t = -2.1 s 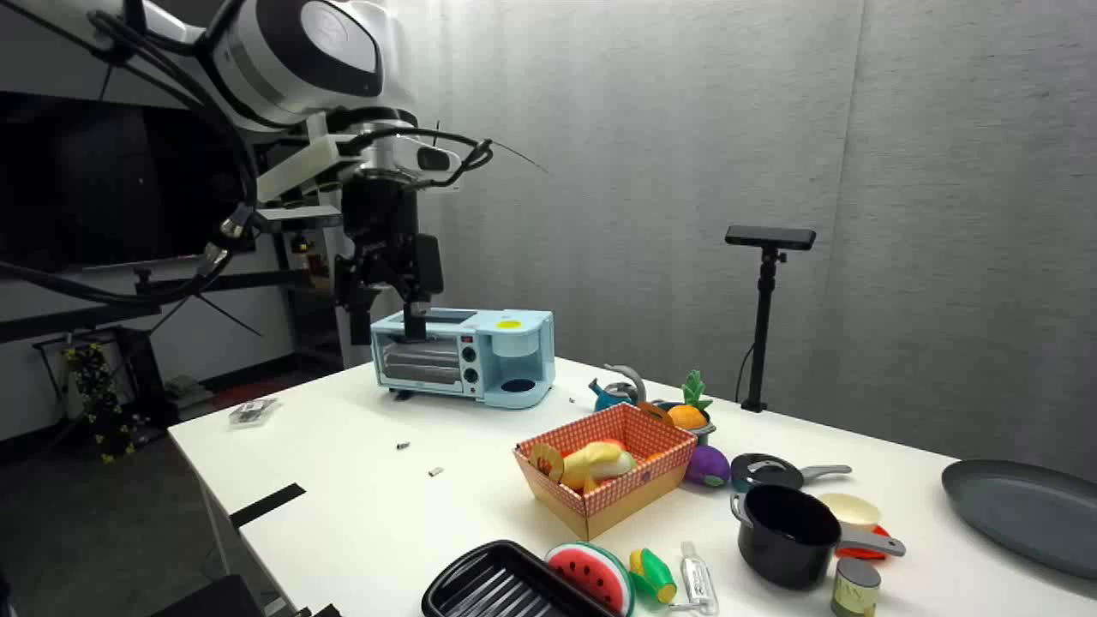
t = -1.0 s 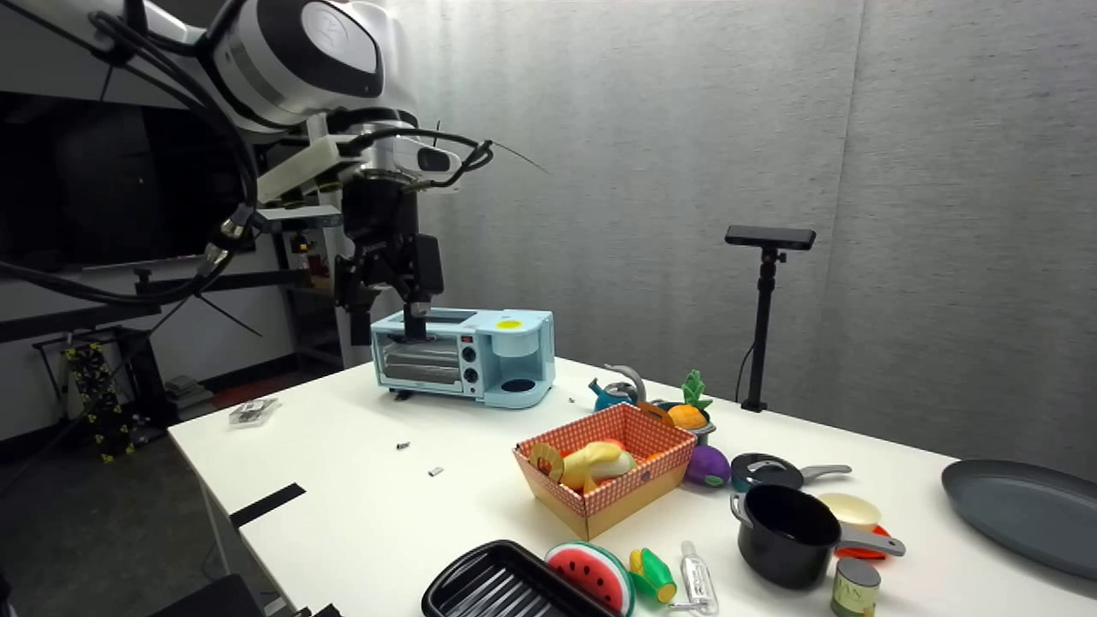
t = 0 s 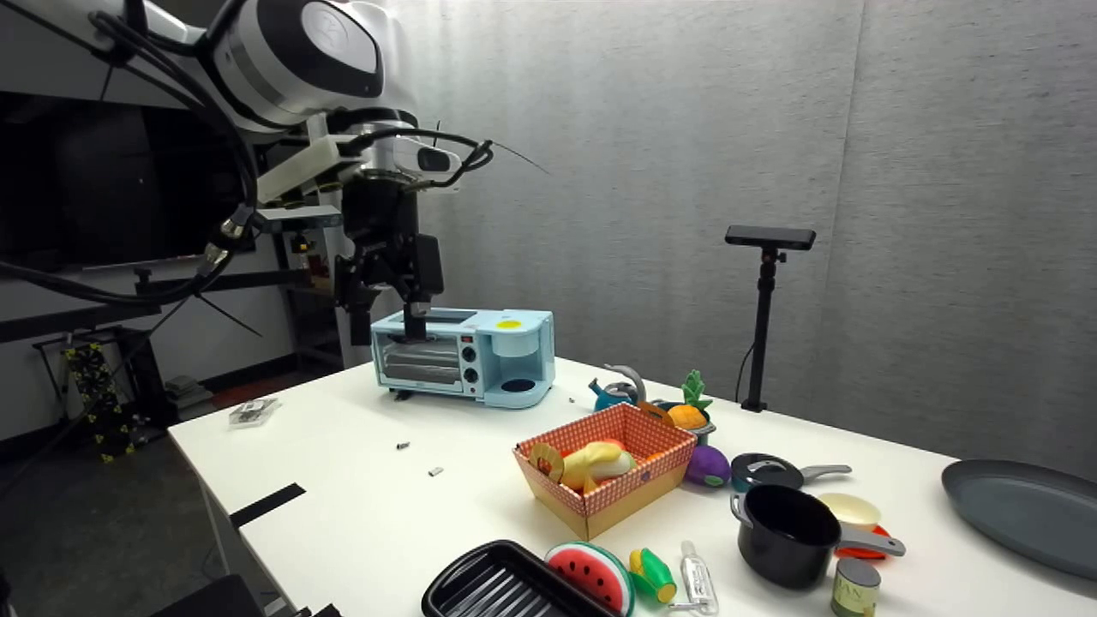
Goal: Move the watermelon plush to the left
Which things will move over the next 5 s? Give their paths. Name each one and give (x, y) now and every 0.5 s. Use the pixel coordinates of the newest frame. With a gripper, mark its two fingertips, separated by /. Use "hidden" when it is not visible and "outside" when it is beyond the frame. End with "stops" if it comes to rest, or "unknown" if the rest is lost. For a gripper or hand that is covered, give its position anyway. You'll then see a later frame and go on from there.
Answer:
gripper: (417, 339)/(367, 345) (417, 339)/(367, 345) (417, 339)/(367, 345) (418, 341)/(368, 346) (434, 353)/(384, 355) (494, 376)/(444, 375) (544, 400)/(496, 394) (582, 413)/(535, 403) (608, 432)/(562, 418) (602, 457)/(558, 441) (600, 467)/(557, 448)

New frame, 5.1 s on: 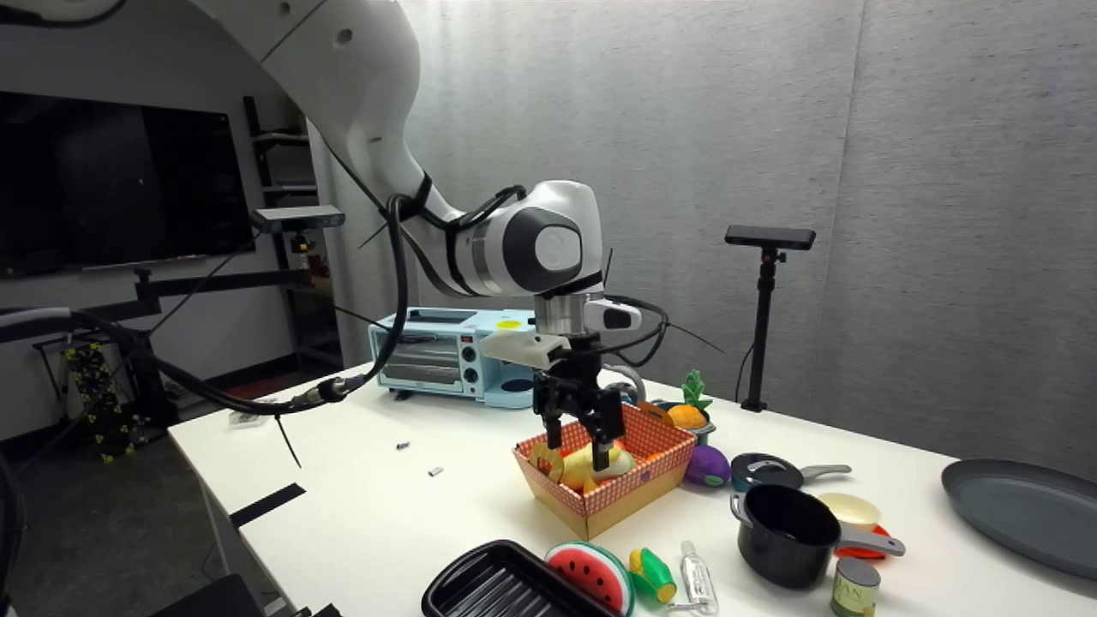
watermelon slice plush: (590, 579) (590, 579) (590, 579) (590, 579) (590, 579) (589, 577) (576, 549) (563, 521) (519, 458) (486, 424) (455, 408)
red checkered basket: (605, 470) (605, 470) (605, 470) (605, 470) (605, 470) (605, 469) (603, 463) (602, 456) (591, 441) stops
yellow banana plush: (590, 461) (590, 461) (590, 461) (590, 461) (590, 461) (589, 461) (587, 453) (585, 446) (571, 433) stops
gripper: (601, 468)/(558, 449) (586, 492)/(544, 470) (588, 523)/(547, 497) (592, 553)/(552, 524) (597, 570)/(558, 539) (604, 576)/(567, 546) (596, 572)/(574, 555) (564, 527)/(557, 521) (517, 457)/(510, 452) (488, 423)/(480, 418) (453, 412)/(445, 407)

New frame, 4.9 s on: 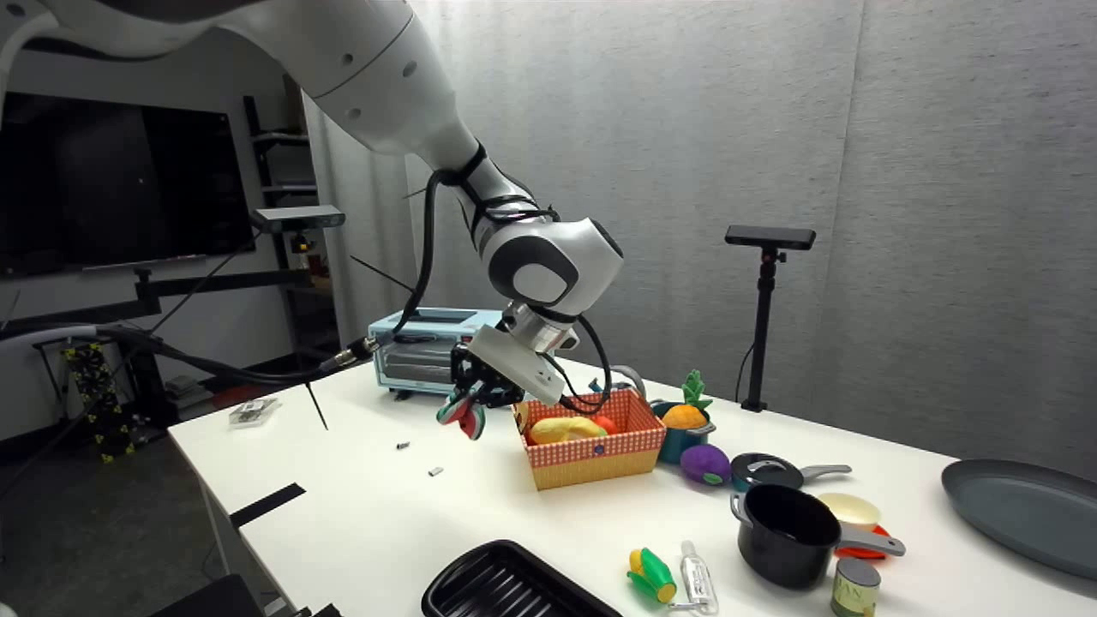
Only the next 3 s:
watermelon slice plush: (463, 410) (434, 427) (413, 526) (401, 554) (394, 571) stops
gripper: (463, 414)/(455, 409) (441, 411)/(426, 398) (453, 419)/(417, 386) stops

